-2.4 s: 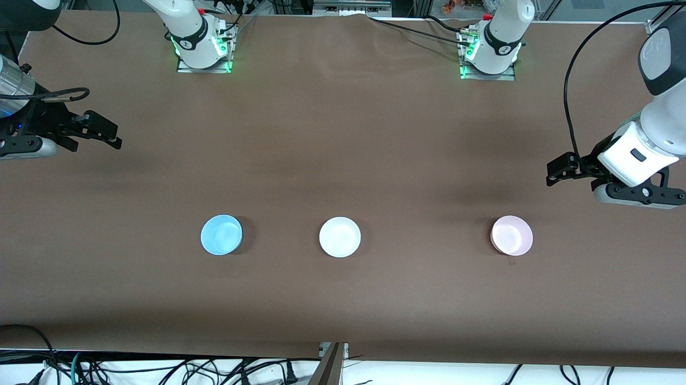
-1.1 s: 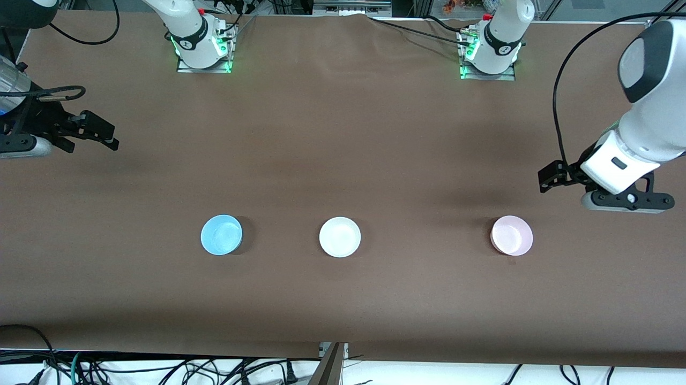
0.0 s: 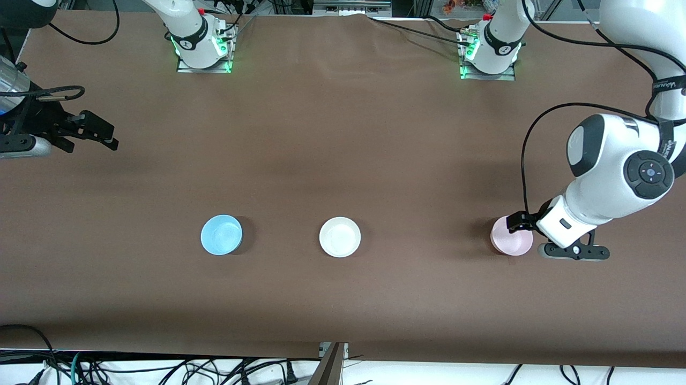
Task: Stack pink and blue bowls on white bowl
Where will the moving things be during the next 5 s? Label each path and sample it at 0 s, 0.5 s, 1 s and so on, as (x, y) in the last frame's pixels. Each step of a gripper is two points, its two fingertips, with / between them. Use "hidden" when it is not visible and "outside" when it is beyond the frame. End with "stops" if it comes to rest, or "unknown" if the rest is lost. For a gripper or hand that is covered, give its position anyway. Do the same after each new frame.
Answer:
pink bowl: (511, 235) (511, 235) (511, 235) (511, 235) (511, 235) (511, 235) (511, 235) (512, 236) (513, 241) (514, 246) (514, 250)
robot's left gripper: (512, 229)/(547, 231) (501, 240)/(535, 242) (493, 244)/(525, 246) (488, 244)/(517, 246) (477, 243)/(506, 245) (480, 241)/(507, 244) (485, 242)/(510, 245) (487, 244)/(507, 246) (491, 245)/(506, 247) (494, 246)/(501, 247) (498, 248)/(499, 248)

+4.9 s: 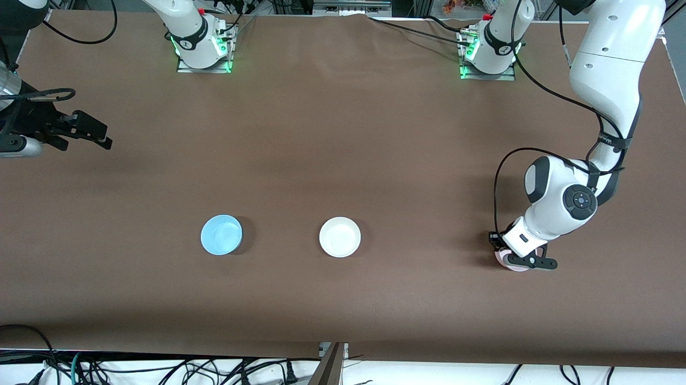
pink bowl: (516, 250) (507, 247) (498, 244) (482, 238) (448, 221) (415, 210) (384, 212) (365, 218) (355, 220) (350, 222) (347, 224)
robot's left gripper: (498, 248)/(499, 248) (499, 249)/(500, 249) (492, 250)/(493, 250) (467, 237)/(468, 237) (428, 223)/(429, 223) (396, 216)/(396, 216) (366, 221)/(367, 221) (353, 231)/(353, 230) (342, 233)/(343, 232) stops
robot's right gripper: (68, 147)/(108, 145) (67, 146)/(107, 145) (67, 147)/(107, 146) (67, 147)/(107, 146) (67, 147)/(107, 146) (67, 148)/(107, 147) (67, 148)/(107, 147) (66, 148)/(105, 147) (74, 156)/(112, 155) (97, 178)/(134, 177) (115, 199)/(150, 198)

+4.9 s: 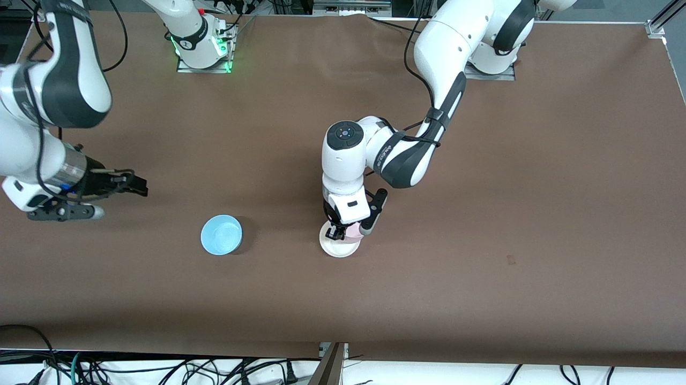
pink bowl: (347, 224) (345, 225) (343, 229) (340, 239) stops
blue bowl: (222, 234) (222, 234) (222, 234) (222, 234) (222, 234) (222, 236) (222, 237) (234, 240) (271, 238) (317, 238) (333, 240)
robot's left gripper: (340, 237)/(340, 236) (339, 236)/(340, 235) (339, 238)/(339, 237) (335, 244)/(342, 232) (338, 243)/(344, 233) (356, 236)/(365, 226) (392, 229)/(405, 221) (456, 226)/(473, 221) (500, 227)/(520, 225) (533, 226)/(555, 226) (559, 226)/(582, 228)
robot's right gripper: (108, 193)/(143, 192) (136, 210)/(169, 208) (167, 227)/(197, 227) (180, 234)/(206, 234) (192, 234)/(210, 235) (200, 235)/(205, 235) (202, 236)/(203, 236) (207, 239)/(208, 239) (250, 233)/(251, 233) (300, 229)/(301, 230) (316, 231)/(317, 231)

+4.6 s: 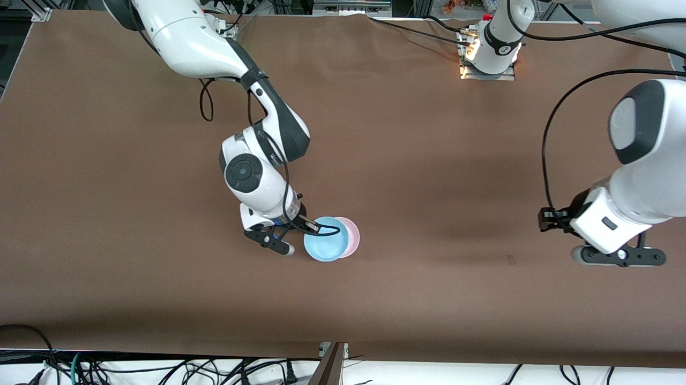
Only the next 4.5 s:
robot's left gripper: (542, 226)/(564, 227) (561, 226)/(584, 228) (560, 224)/(583, 226) (560, 222)/(584, 225) (560, 222)/(586, 225) (560, 222)/(587, 225) (563, 214)/(595, 218) (565, 188)/(599, 192) (556, 180)/(593, 184) (553, 174)/(594, 179)
robot's right gripper: (307, 231)/(308, 231) (317, 230)/(318, 230) (318, 228)/(319, 228) (320, 225)/(321, 226) (310, 222)/(327, 232) (261, 230)/(287, 246) (170, 213)/(199, 228) (91, 158)/(125, 168) (66, 155)/(103, 160) (54, 150)/(94, 155)

